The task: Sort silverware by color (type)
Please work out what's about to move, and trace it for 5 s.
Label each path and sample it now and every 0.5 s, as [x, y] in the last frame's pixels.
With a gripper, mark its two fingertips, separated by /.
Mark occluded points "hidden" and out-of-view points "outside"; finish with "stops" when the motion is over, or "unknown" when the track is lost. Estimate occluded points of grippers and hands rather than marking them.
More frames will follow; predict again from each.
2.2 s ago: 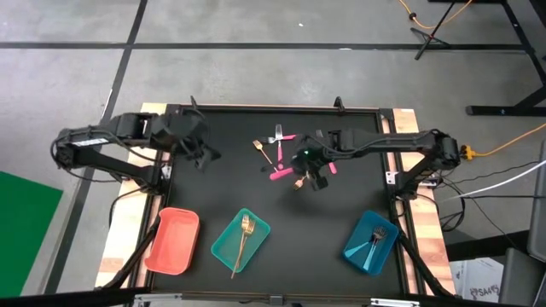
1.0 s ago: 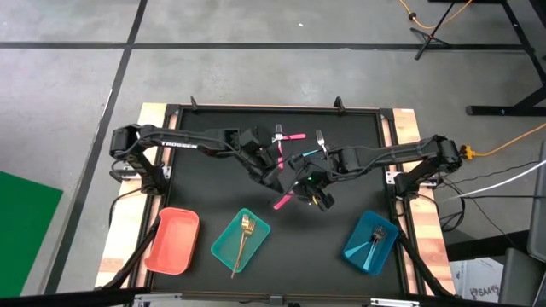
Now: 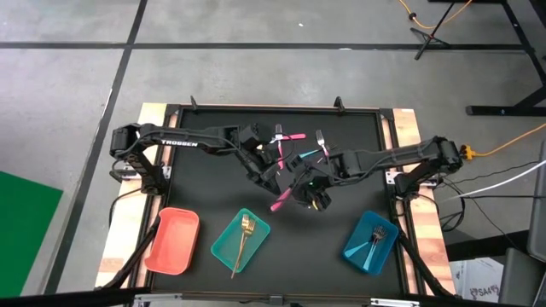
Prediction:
pink-handled fork: [289, 192] [288, 189] [288, 188] [288, 185] [288, 183] [287, 183] [287, 181] [287, 180] [286, 180] [286, 180] [282, 179]
right gripper: [290, 188]/[293, 191] [289, 185]/[292, 188] [288, 183]/[292, 186] [288, 181]/[292, 184] [288, 180]/[292, 183] [288, 179]/[292, 183] [288, 178]/[291, 182] [288, 177]/[291, 181] [288, 177]/[291, 181] [286, 174]/[293, 184] [296, 170]/[305, 184]

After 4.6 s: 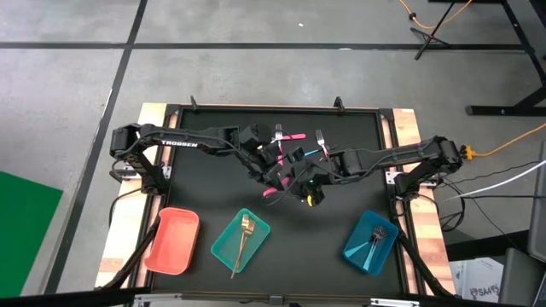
pink-handled fork: [287, 180] [281, 178] [230, 191] [203, 216] [177, 240] stops
left gripper: [277, 188]/[282, 184] [270, 188]/[276, 184] [220, 204]/[225, 199] [195, 227]/[199, 223] [169, 250]/[173, 247] [168, 252]/[172, 250] [168, 252]/[173, 249] [167, 253]/[177, 245] [187, 238]/[197, 226] [212, 207]/[219, 192] [235, 177]/[241, 163]
right gripper: [286, 173]/[294, 185] [299, 170]/[307, 184] [315, 166]/[322, 181] [314, 166]/[321, 181] [312, 166]/[320, 181] [312, 166]/[320, 181] [312, 166]/[320, 181] [314, 166]/[322, 181] [326, 153]/[333, 170] [328, 143]/[333, 161] [323, 142]/[327, 159]

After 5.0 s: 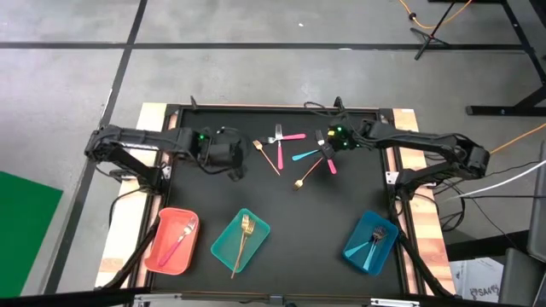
pink-handled fork: [326, 152] [326, 152] [328, 152] [328, 152] [327, 151] [319, 149] [300, 142] [279, 120] [271, 117] [270, 119] [269, 122]
left gripper: [235, 177]/[241, 163] [241, 174]/[247, 160] [241, 174]/[247, 160] [241, 174]/[247, 160] [241, 174]/[247, 160] [241, 174]/[247, 160] [244, 172]/[249, 158] [253, 163]/[257, 146] [265, 160]/[267, 140] [272, 160]/[272, 139] [273, 159]/[272, 137]
right gripper: [323, 142]/[327, 159] [329, 148]/[321, 161] [331, 151]/[321, 163] [330, 152]/[322, 160] [329, 151]/[324, 155] [320, 148]/[316, 151] [303, 141]/[298, 144] [281, 118]/[279, 122] [272, 112]/[271, 116] [270, 114]/[268, 118] [267, 118]/[266, 122]

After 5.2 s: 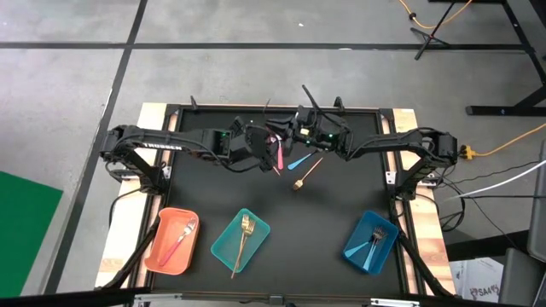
pink-handled fork: [268, 123] [268, 122] [267, 122] [267, 121] [267, 122] [265, 123] [262, 121] [258, 119] [226, 167] [198, 213] [183, 235]
left gripper: [273, 158]/[271, 136] [271, 154]/[270, 133] [270, 149]/[269, 130] [269, 144]/[269, 128] [267, 139]/[268, 131] [265, 138]/[266, 133] [261, 137]/[261, 132] [256, 136]/[257, 131] [220, 181]/[223, 176] [189, 226]/[193, 222] [175, 245]/[179, 242]
right gripper: [266, 120]/[265, 125] [266, 119]/[265, 124] [266, 118]/[265, 123] [266, 118]/[265, 122] [266, 117]/[266, 123] [265, 116]/[266, 127] [266, 117]/[268, 128] [267, 119]/[270, 130] [269, 126]/[272, 135] stops

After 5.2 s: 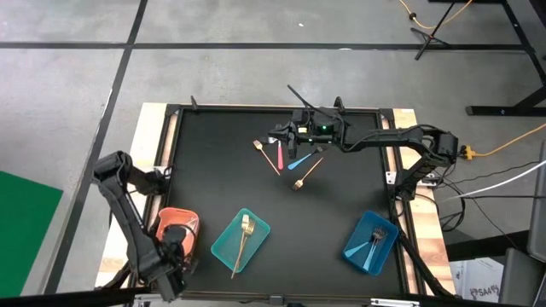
left gripper: [170, 253]/[174, 251] [165, 255]/[170, 253] [165, 255]/[170, 252] [164, 254]/[171, 252] [162, 253]/[173, 252] [160, 252]/[175, 252] [170, 249]/[183, 245] [190, 239]/[203, 231] [213, 226]/[224, 215] [229, 217]/[238, 204] [233, 215]/[242, 202]
right gripper: [270, 130]/[274, 139] [270, 130]/[274, 139] [270, 130]/[274, 139] [270, 131]/[274, 140] [270, 132]/[274, 141] [270, 133]/[275, 142] [272, 134]/[278, 145] [270, 136]/[277, 147] [276, 148]/[285, 158] [290, 164]/[302, 172] [297, 165]/[309, 175]

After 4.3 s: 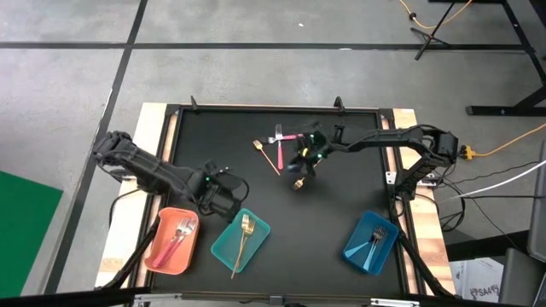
gold fork: [308, 173] [308, 173] [308, 173] [308, 173] [308, 173] [308, 173] [308, 173] [303, 169] [280, 150] [269, 137] [267, 138]
left gripper: [227, 217]/[236, 206] [232, 216]/[240, 203] [236, 214]/[244, 200] [237, 213]/[245, 200] [237, 213]/[245, 200] [237, 213]/[245, 200] [239, 210]/[247, 196] [243, 203]/[250, 188] [253, 183]/[258, 166] [271, 159]/[272, 142] [276, 157]/[276, 139]
right gripper: [288, 164]/[299, 171] [294, 165]/[306, 174] [301, 166]/[313, 176] [304, 168]/[314, 177] [304, 170]/[313, 177] [306, 172]/[310, 176] [305, 171]/[309, 175] [300, 167]/[303, 170] [278, 147]/[280, 151] [269, 132]/[269, 136] [267, 134]/[267, 138]

